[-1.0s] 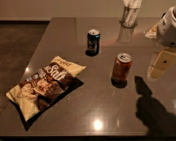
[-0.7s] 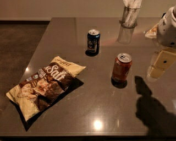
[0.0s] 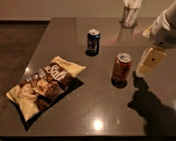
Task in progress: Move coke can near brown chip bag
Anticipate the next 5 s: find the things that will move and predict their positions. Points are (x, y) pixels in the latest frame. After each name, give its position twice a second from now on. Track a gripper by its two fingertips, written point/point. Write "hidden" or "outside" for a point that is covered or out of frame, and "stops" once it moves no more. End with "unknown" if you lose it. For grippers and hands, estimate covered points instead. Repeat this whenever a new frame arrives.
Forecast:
red coke can: (122, 68) (122, 68) (122, 68) (122, 68) (123, 69) (122, 65) (115, 58) (107, 57) (100, 58) (95, 59) (91, 61)
robot gripper: (139, 75)/(143, 34) (130, 74)/(137, 38) (120, 76)/(125, 42) (115, 71)/(117, 51) (115, 69)/(116, 55) (113, 65)/(114, 52) (107, 57)/(108, 45) (99, 56)/(100, 45) (91, 57)/(92, 46) (86, 59)/(87, 47) (83, 61)/(83, 49)

